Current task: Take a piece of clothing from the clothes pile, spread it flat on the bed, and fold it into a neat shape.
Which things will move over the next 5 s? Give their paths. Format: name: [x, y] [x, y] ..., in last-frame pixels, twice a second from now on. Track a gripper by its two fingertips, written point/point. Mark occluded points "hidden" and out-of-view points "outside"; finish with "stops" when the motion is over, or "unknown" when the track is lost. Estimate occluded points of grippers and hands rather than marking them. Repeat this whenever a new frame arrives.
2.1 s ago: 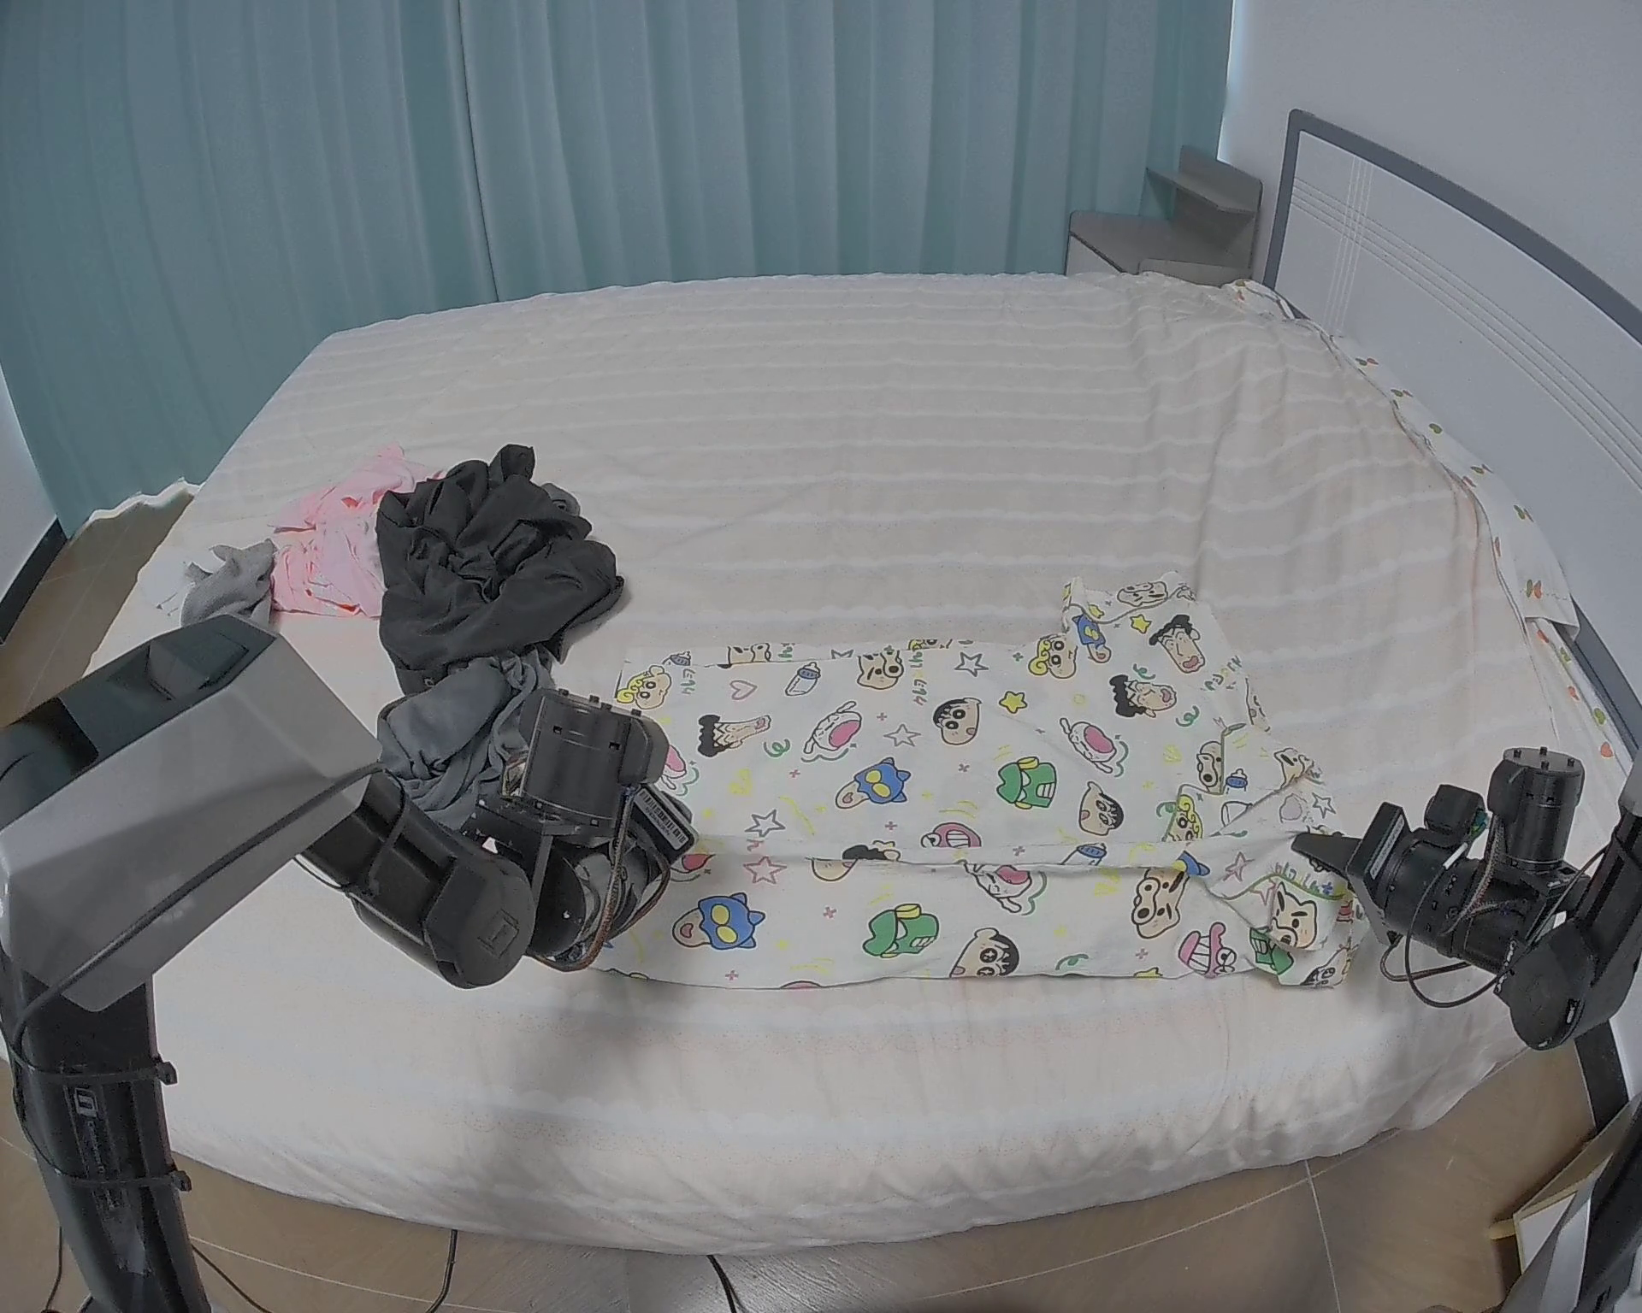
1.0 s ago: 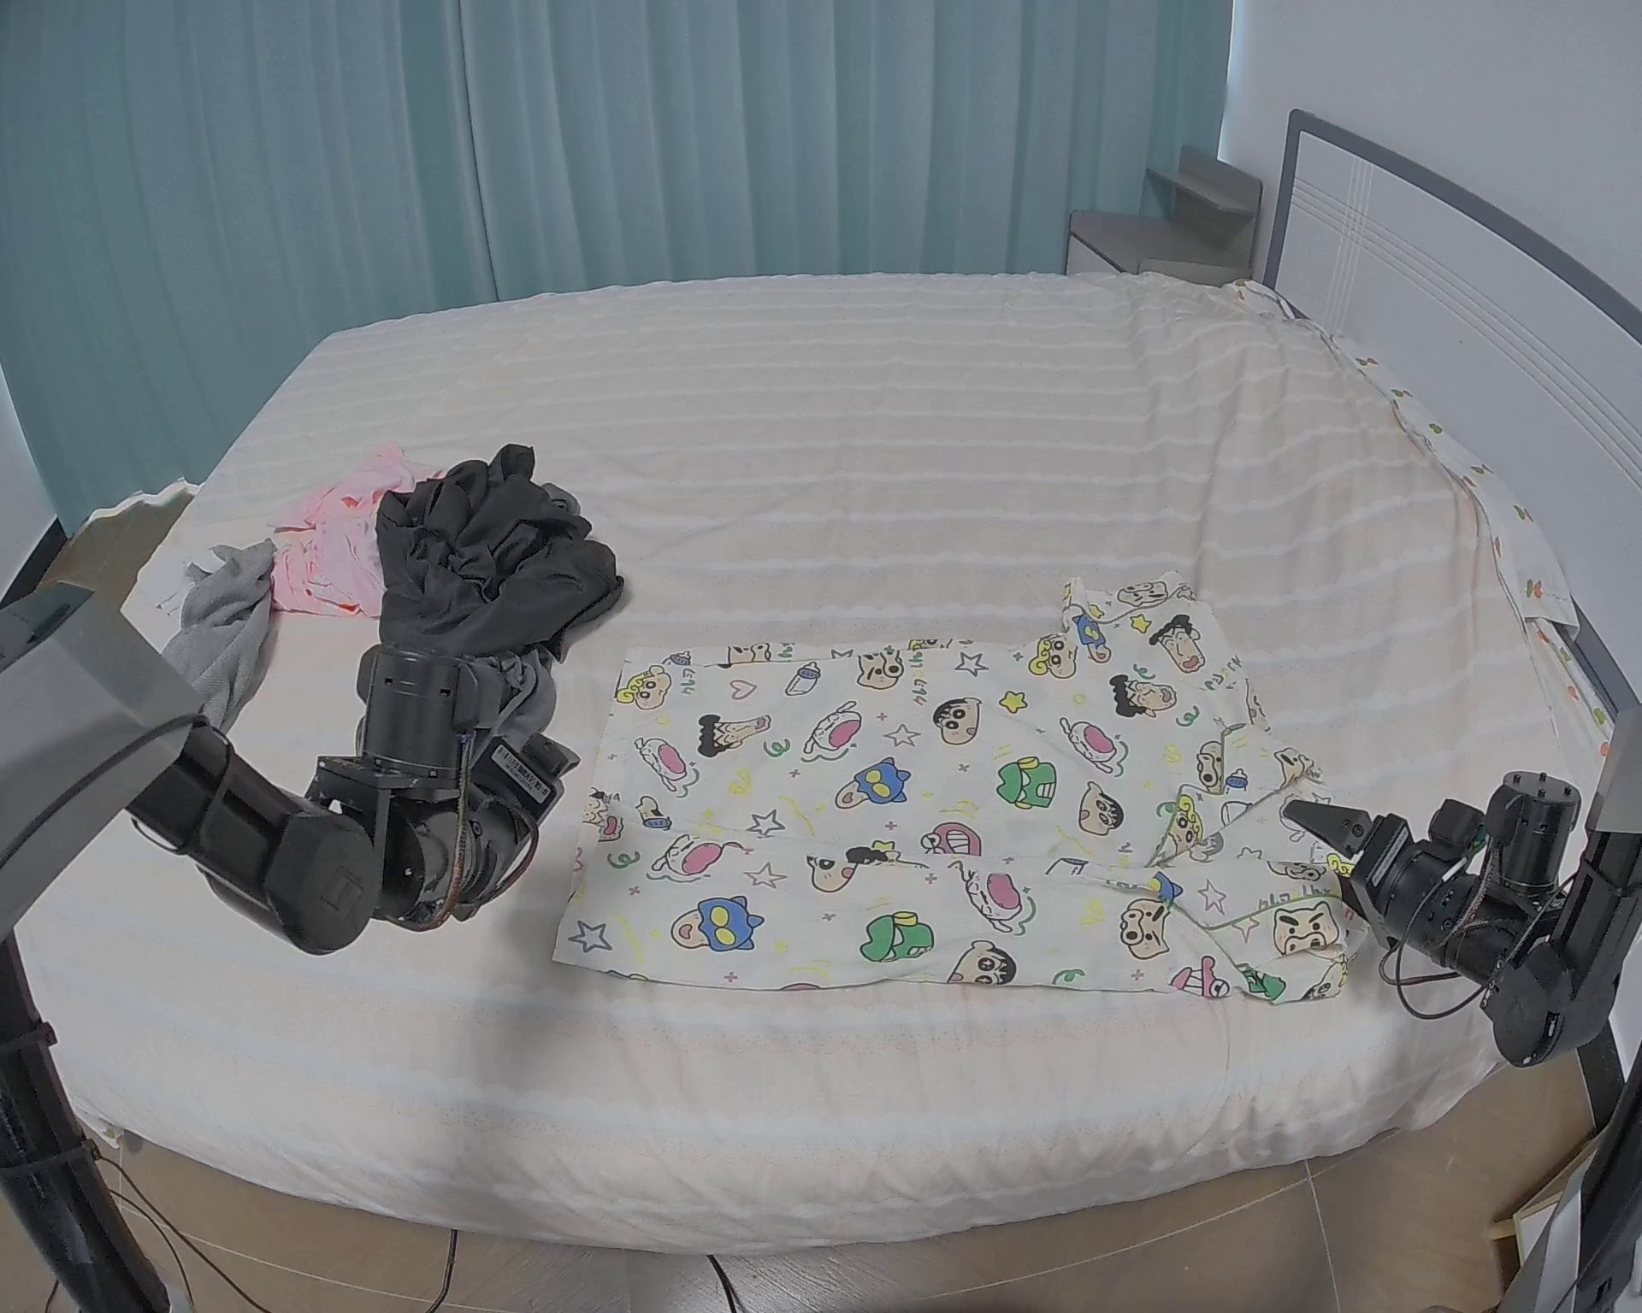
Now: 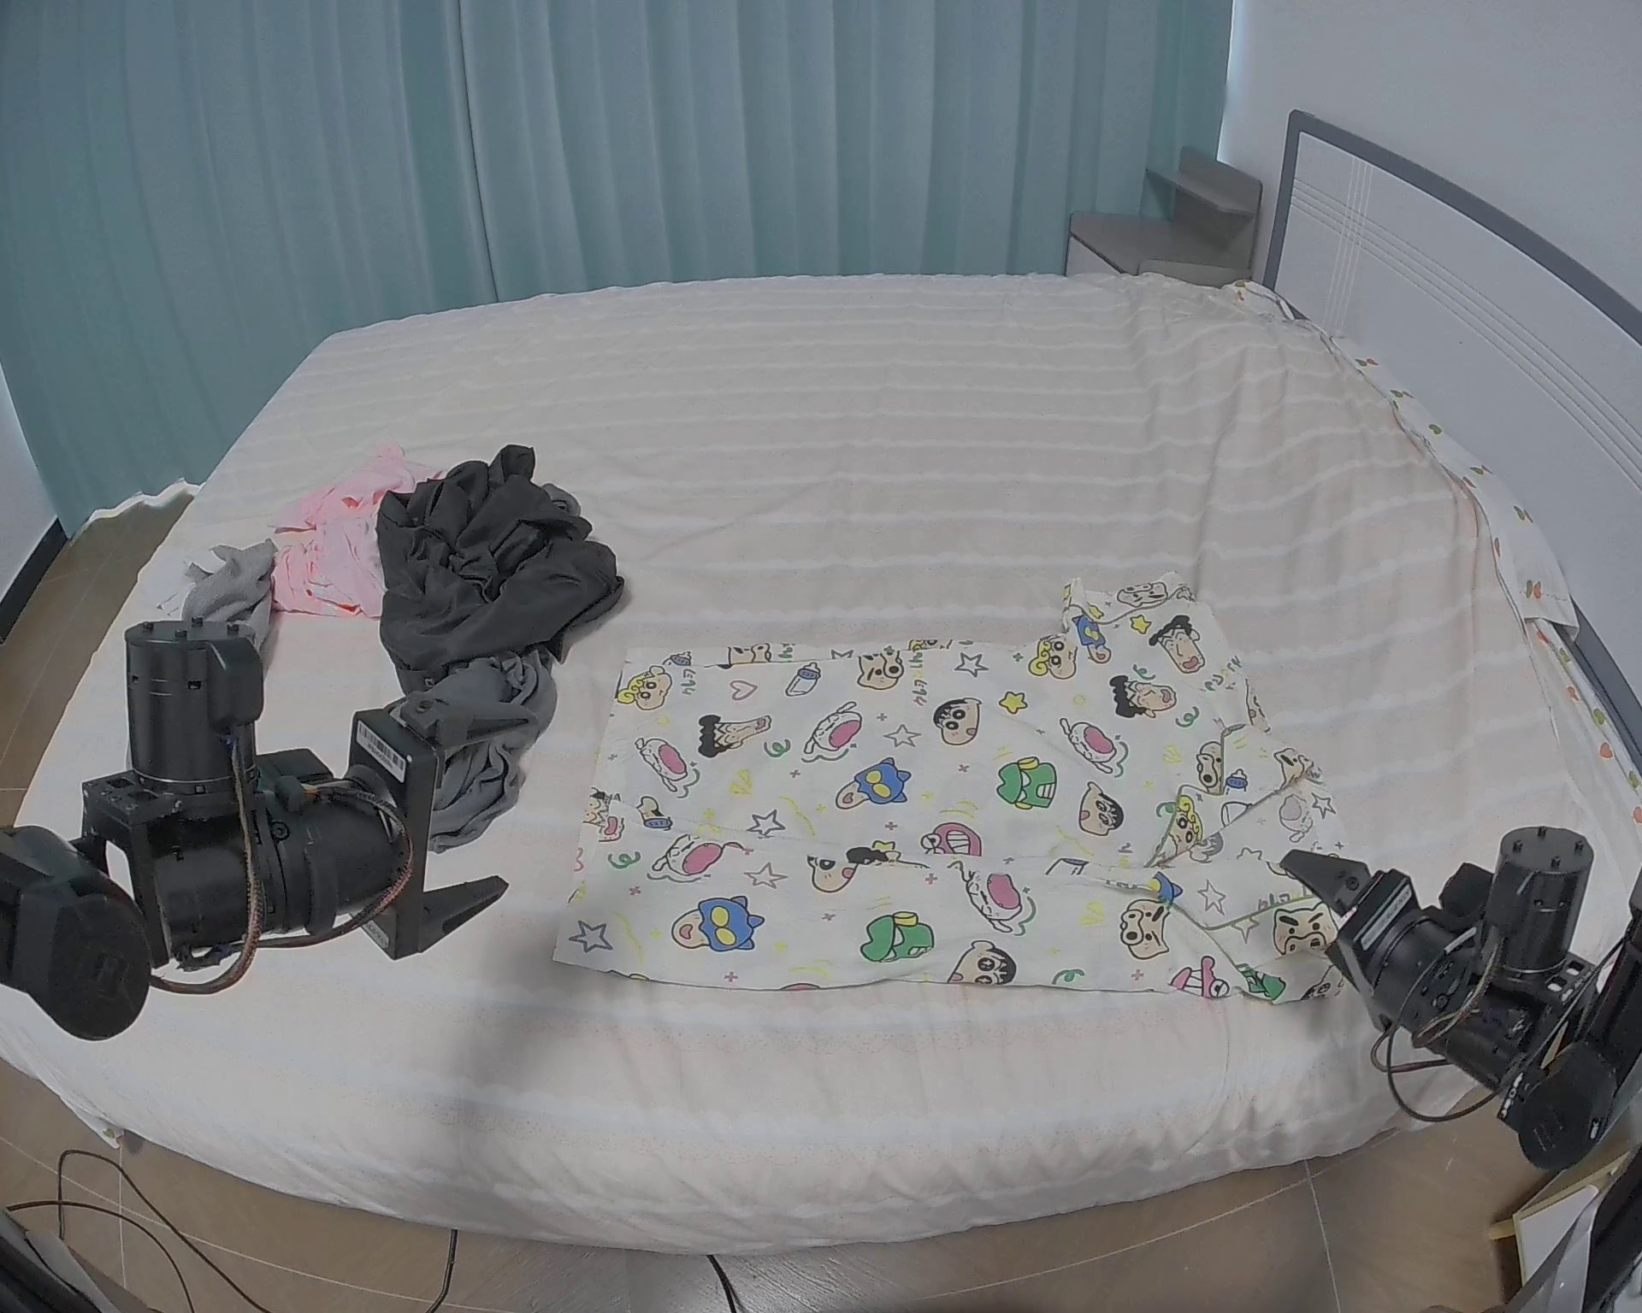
robot's left gripper: [495, 876]/[519, 718] [479, 868]/[496, 703] stops
robot's right gripper: [1294, 846]/[1334, 934] [1239, 878]/[1287, 963] [1237, 858]/[1291, 938] [1248, 901]/[1262, 919] [1265, 874]/[1267, 877] [1261, 826]/[1264, 829] [1259, 773]/[1262, 777] [1255, 717]/[1259, 721] [1248, 737]/[1251, 740] [1270, 807]/[1274, 810] [1257, 870]/[1261, 873]

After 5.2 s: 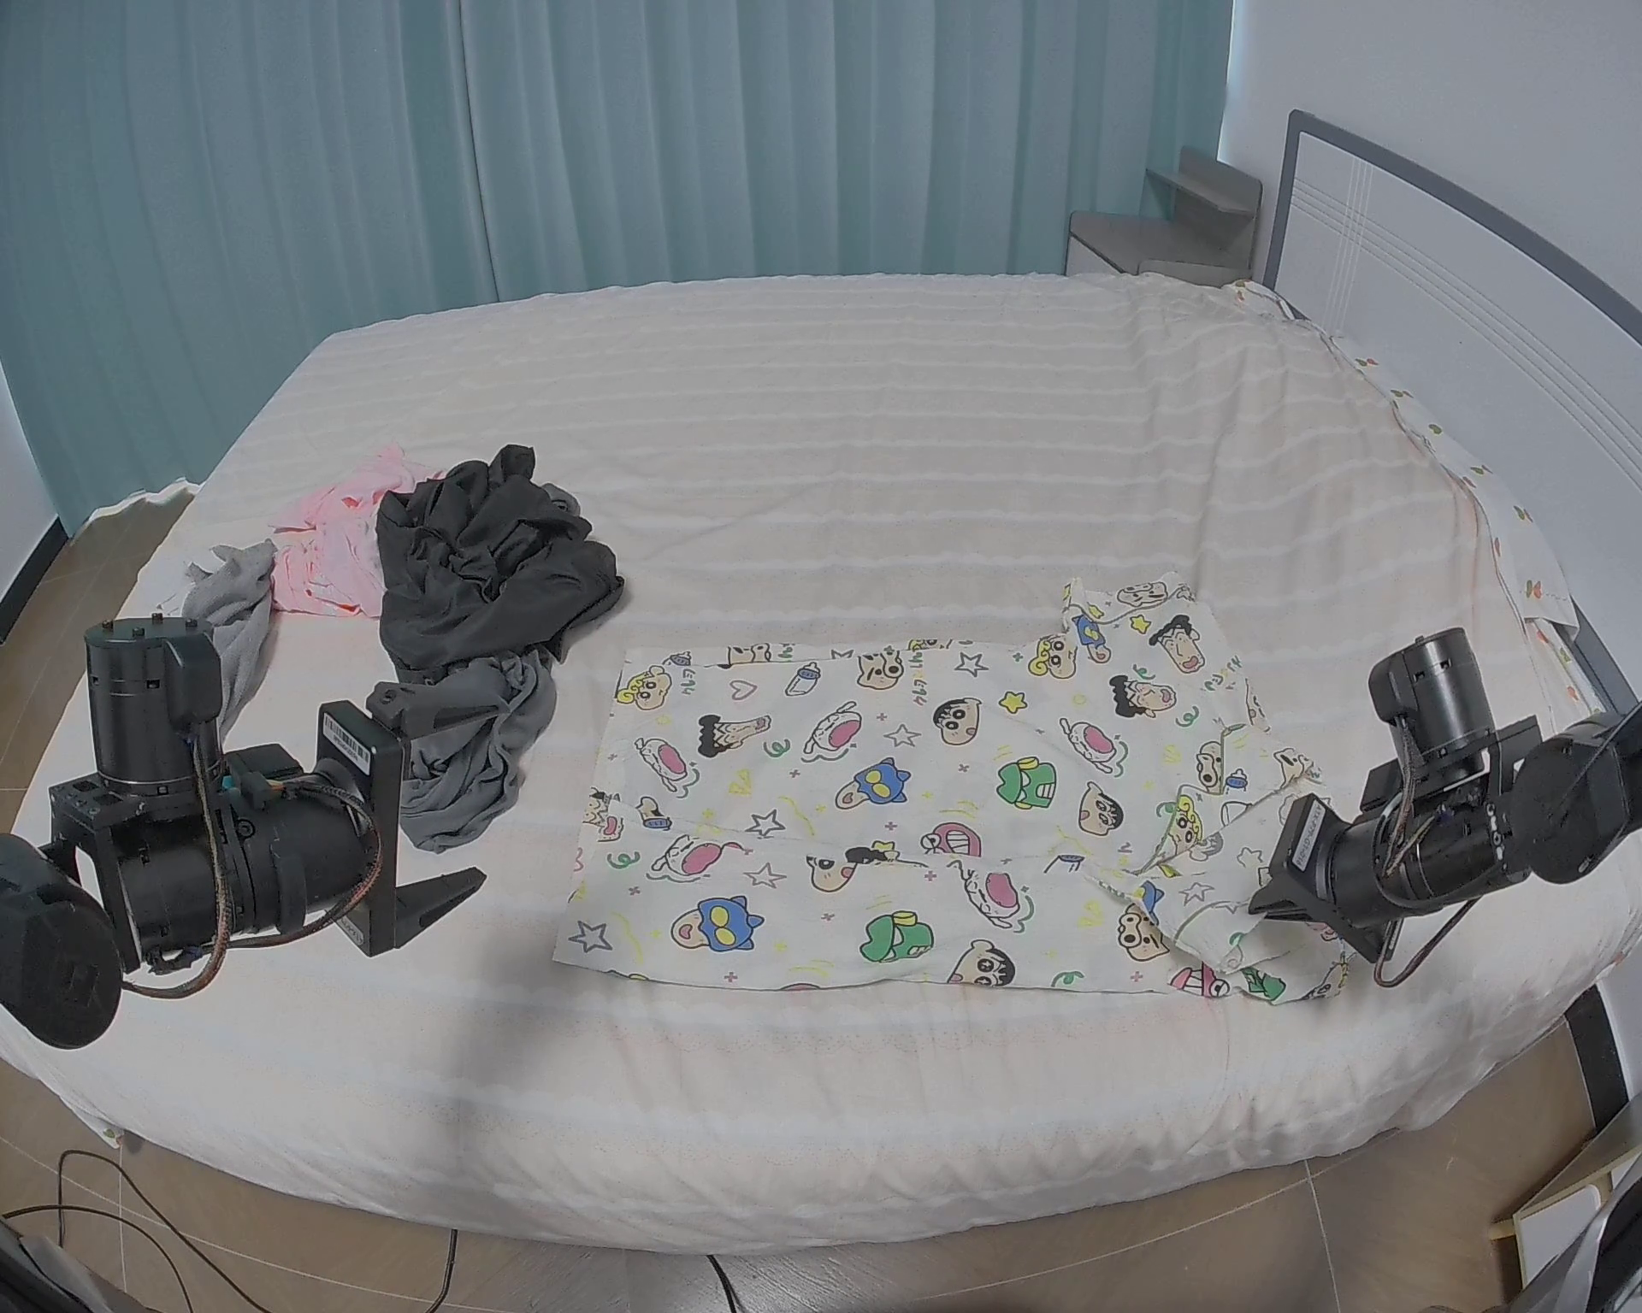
robot's right gripper: [1251, 891]/[1254, 894] [1232, 928]/[1235, 932] [1191, 946]/[1275, 1018] [1282, 900]/[1367, 953] [1296, 872]/[1382, 911] [1288, 867]/[1335, 887] [1316, 894]/[1320, 896] [1323, 909]/[1326, 912] [1323, 966]/[1326, 969] [1302, 975]/[1332, 1002] [1305, 899]/[1378, 968]

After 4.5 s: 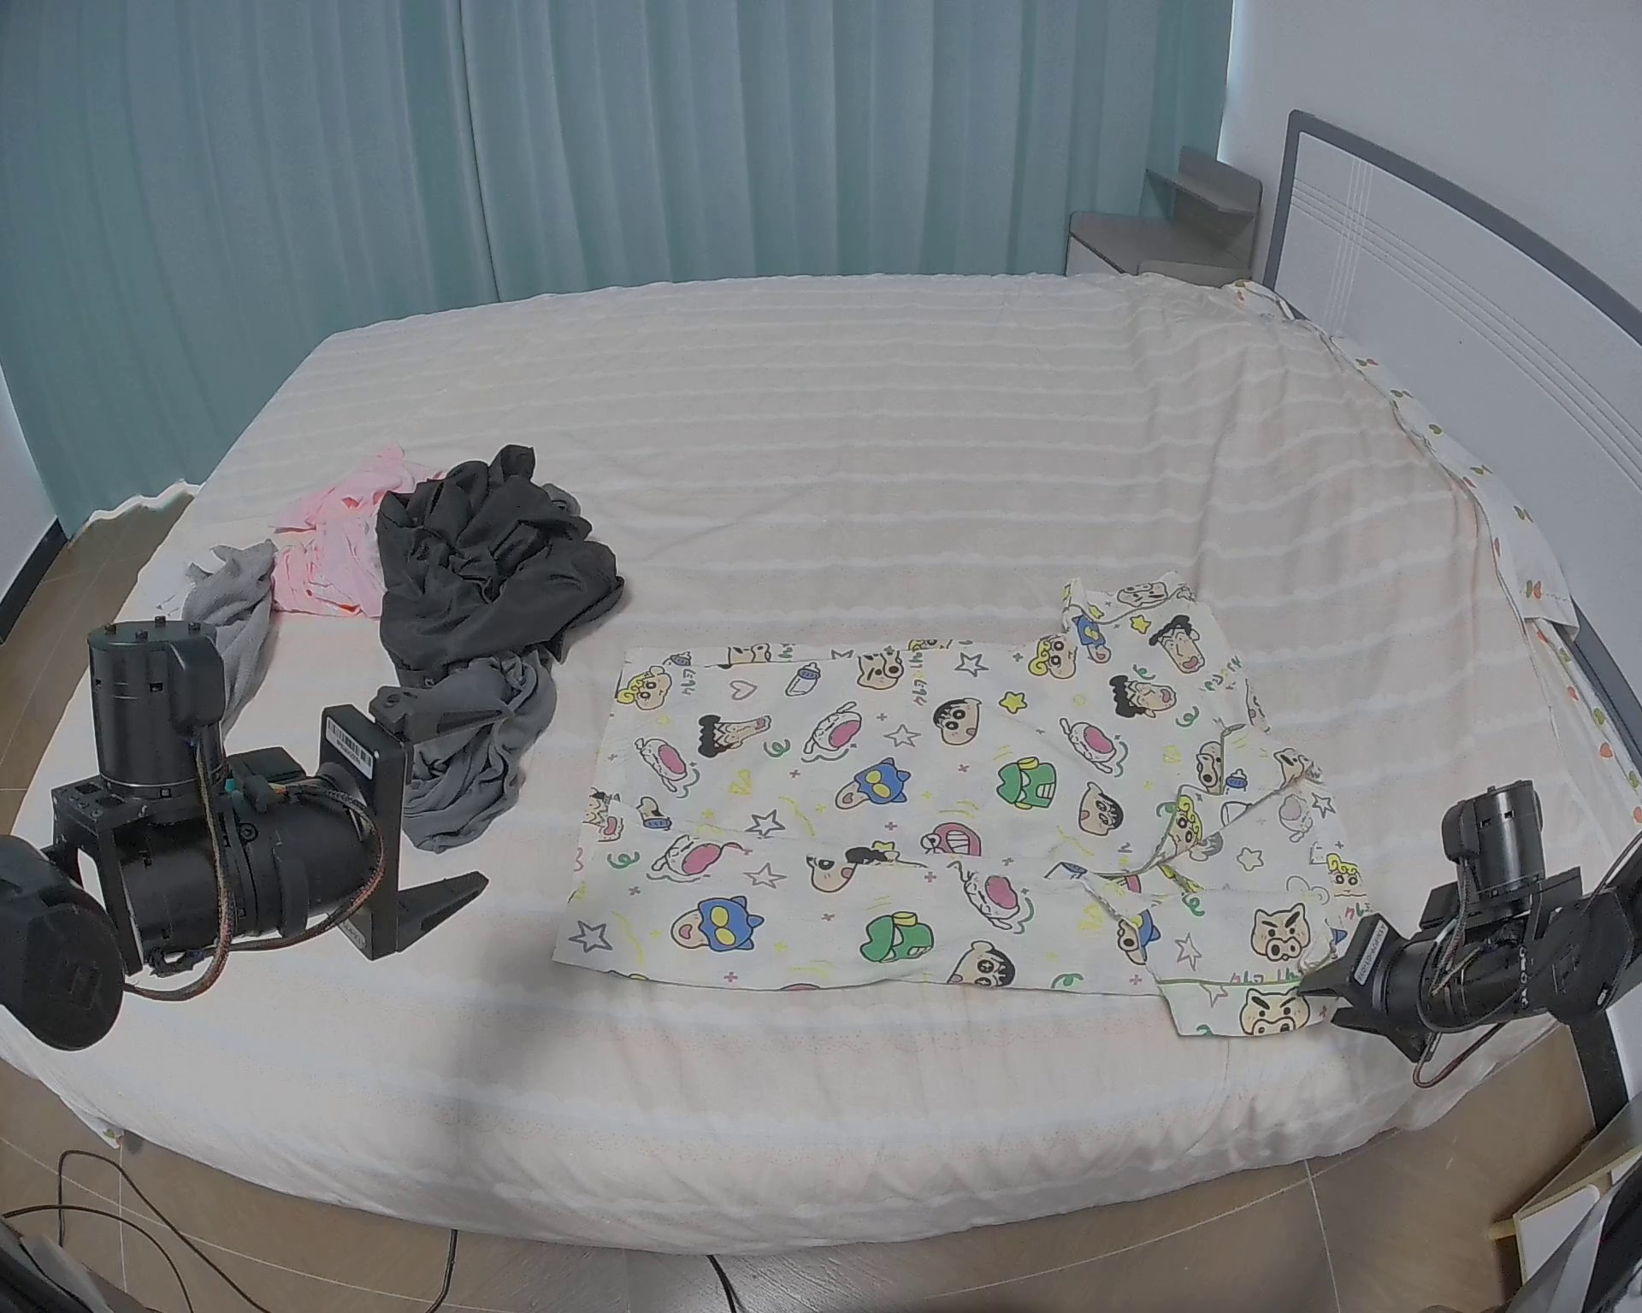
white cartoon-print shirt: [975, 821] [975, 821] [975, 820] [975, 819] [975, 818] [975, 818] [980, 853] [988, 913] [924, 915] [901, 919] [890, 923]
robot's left gripper: [475, 871]/[492, 709] [475, 871]/[492, 709] [475, 872]/[492, 709] [477, 877]/[496, 716] [480, 882]/[500, 724] [497, 893]/[520, 734] [521, 912]/[542, 753] [532, 923]/[556, 766] [533, 926]/[559, 770] [449, 892]/[533, 830] [408, 900]/[508, 924]
robot's right gripper: [1302, 975]/[1332, 1002] [1305, 899]/[1378, 968] [1233, 859]/[1306, 932] [1248, 853]/[1308, 931] [1262, 809]/[1309, 887] [1318, 768]/[1357, 853] [1334, 739]/[1371, 826] [1332, 734]/[1369, 821] [1330, 736]/[1367, 823] [1313, 753]/[1352, 837] [1293, 777]/[1335, 858]

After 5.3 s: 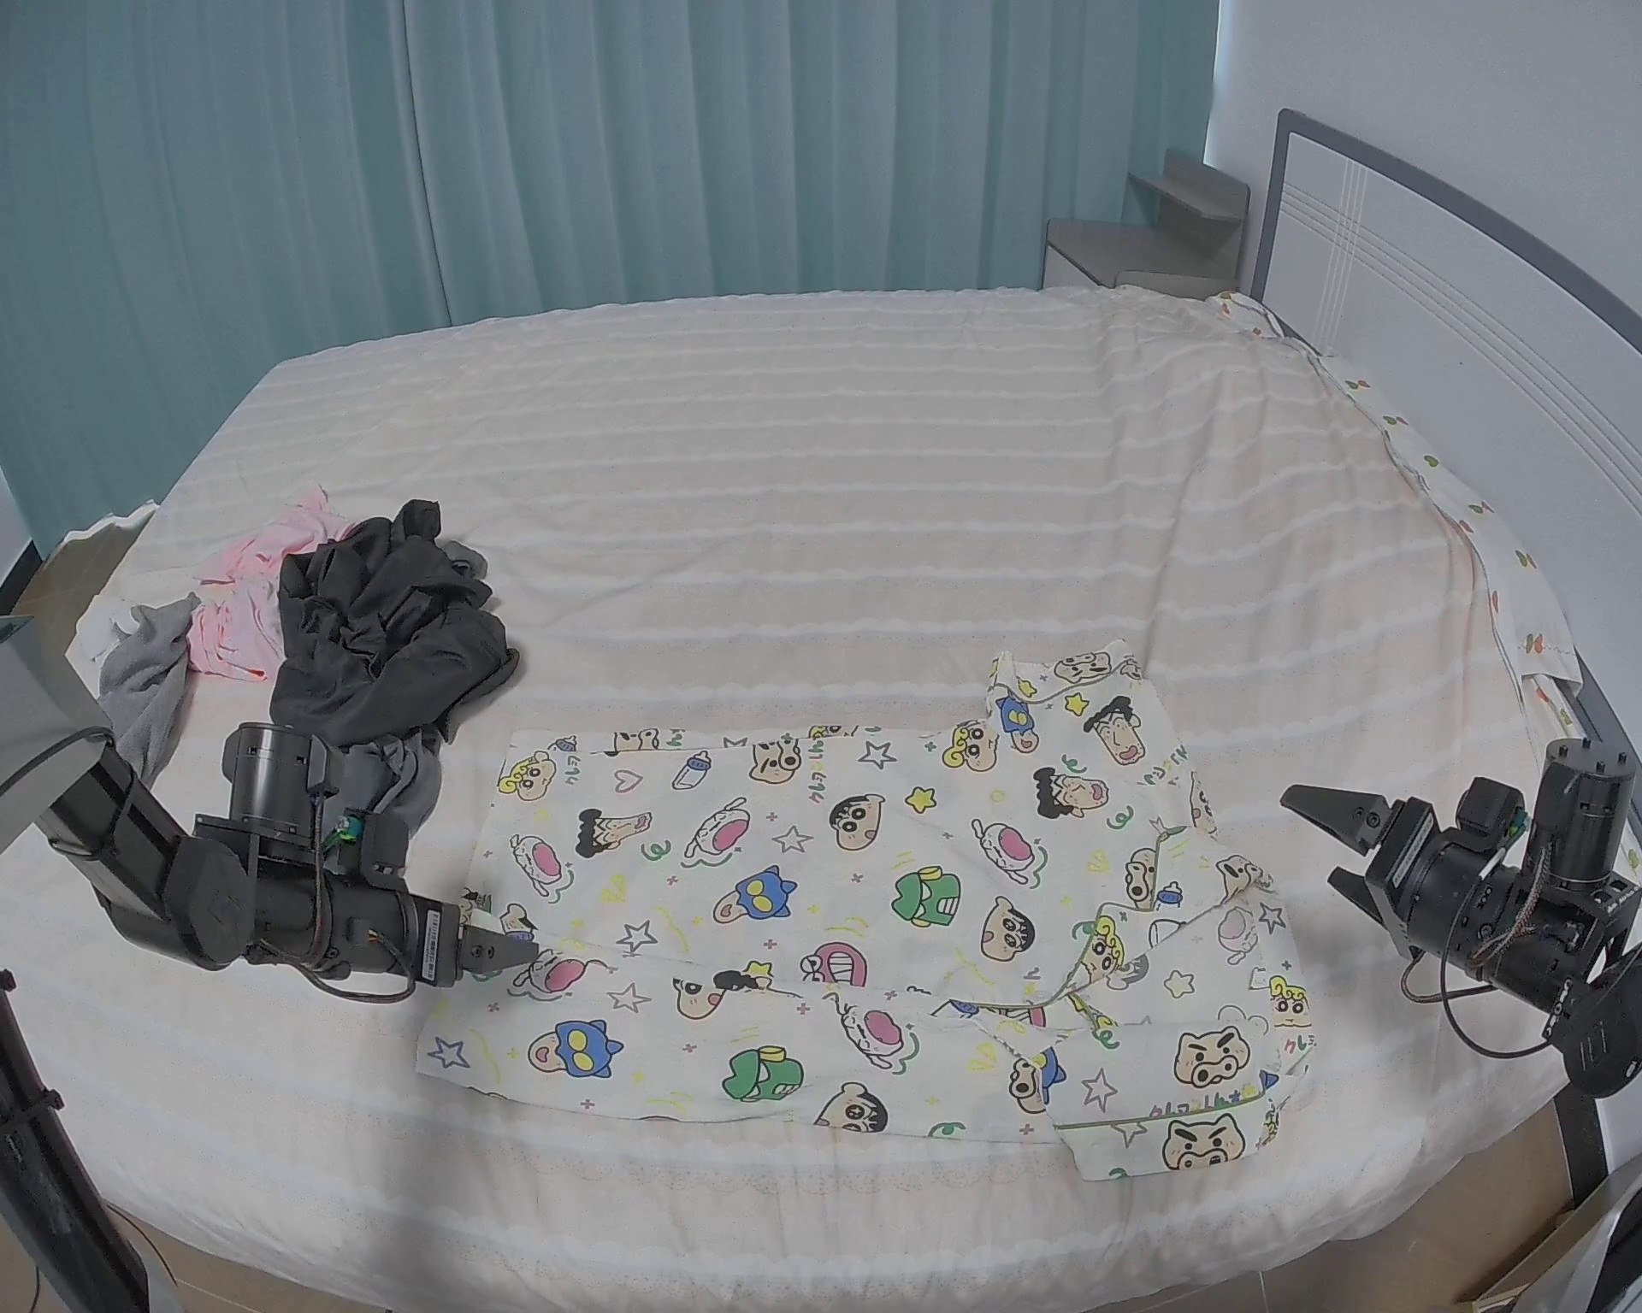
robot's left gripper: [433, 920]/[527, 944] [456, 950]/[546, 974] [496, 976]/[500, 977] [481, 981]/[485, 982] [440, 977]/[531, 998] [463, 943]/[558, 956] [481, 946]/[485, 947] [450, 969]/[454, 969] [421, 978]/[425, 979] [426, 963]/[434, 964] [385, 941]/[479, 932]

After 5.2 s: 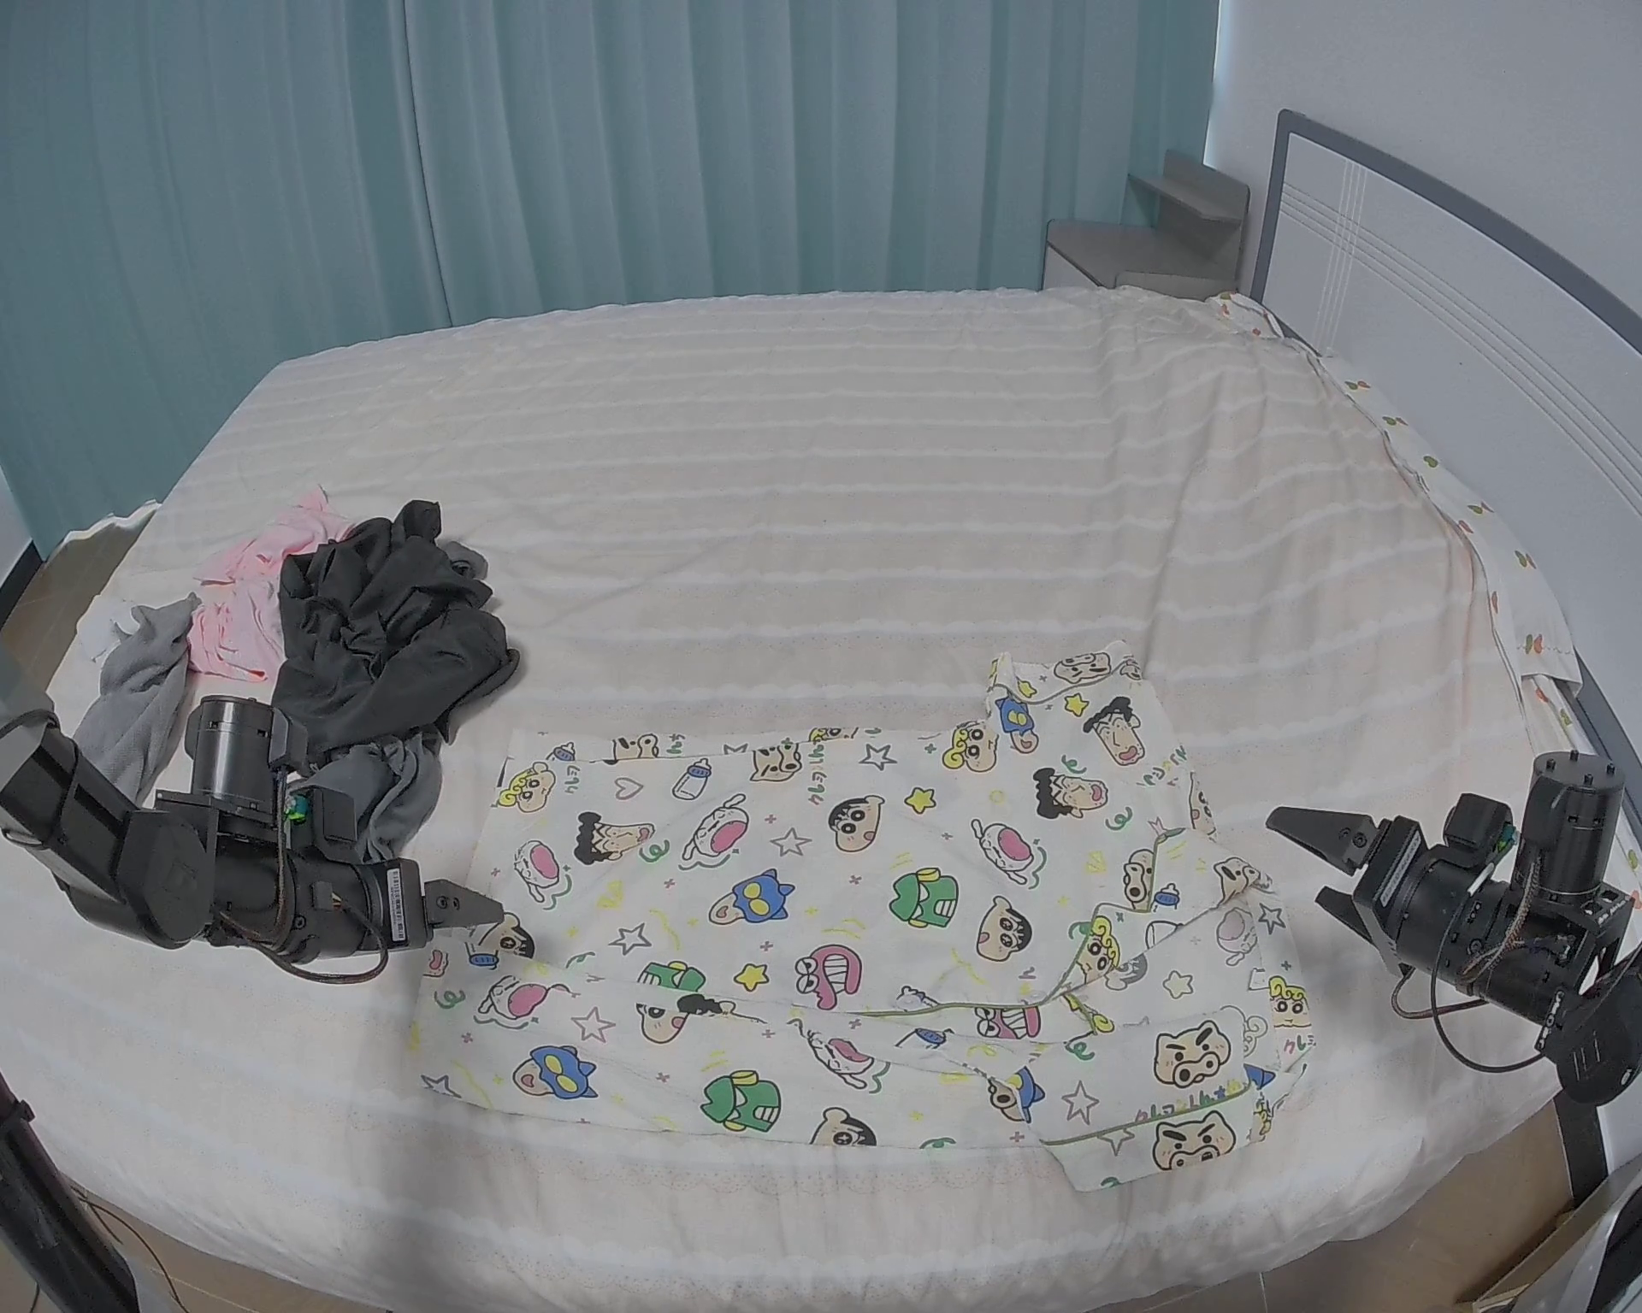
white cartoon-print shirt: [872, 933] [877, 980] [877, 990] [877, 990] [877, 989] [877, 987] [877, 987] [877, 986] [877, 983] [877, 985] [872, 999]
robot's left gripper: [394, 923]/[489, 908] [398, 854]/[494, 833] [452, 816]/[549, 793] [493, 823]/[578, 800] [524, 801]/[529, 799] [514, 777]/[518, 775] [534, 777]/[539, 776] [528, 769]/[533, 768] [518, 750]/[523, 748] [506, 754]/[511, 752] [490, 773]/[495, 771]
robot's right gripper: [1276, 806]/[1322, 881] [1272, 809]/[1319, 883] [1263, 819]/[1311, 892] [1259, 822]/[1308, 895] [1227, 740]/[1287, 808] [1143, 677]/[1213, 736] [1065, 706]/[1136, 754] [1110, 730]/[1114, 732] [1131, 698]/[1134, 701] [1133, 713]/[1136, 716] [1147, 746]/[1150, 749]

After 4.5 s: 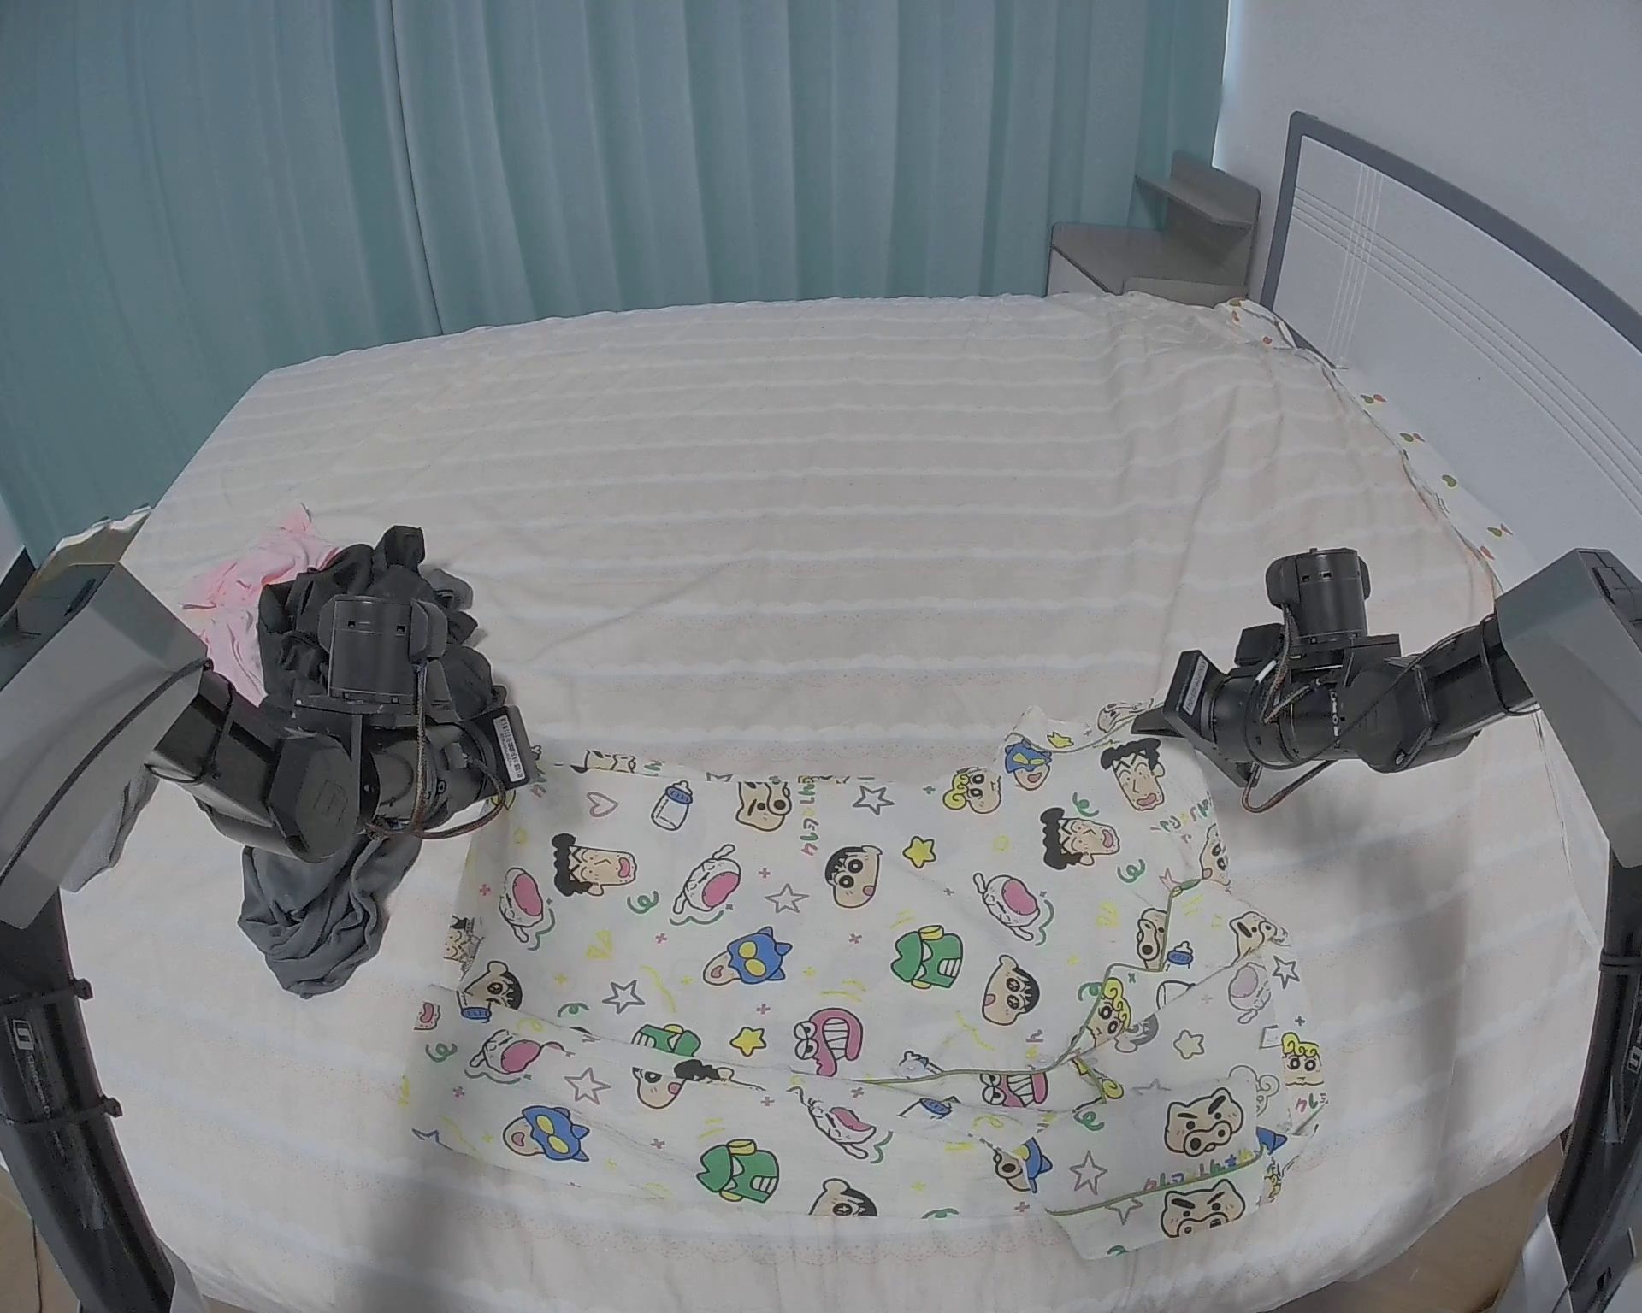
white cartoon-print shirt: [877, 985] [872, 999] [866, 1013] [870, 1039] [877, 1060] [881, 1070] stops
robot's left gripper: [506, 754]/[511, 752] [490, 773]/[495, 771] [474, 773]/[479, 772] [466, 803]/[472, 804] [469, 889]/[474, 891] [468, 982]/[474, 984] [469, 1018]/[474, 1021] [471, 1045]/[481, 1051] [405, 964]/[517, 995] [425, 947]/[500, 893] [435, 942]/[492, 869]
robot's right gripper: [1133, 713]/[1136, 716] [1147, 746]/[1150, 749] [1176, 810]/[1180, 812] [1191, 888]/[1195, 890] [1203, 971]/[1206, 972] [1210, 1030]/[1213, 1030] [1215, 1062]/[1219, 1062] [1213, 1074]/[1226, 1077] [1237, 1006]/[1302, 1033] [1220, 914]/[1280, 957] [1083, 923]/[1153, 973]

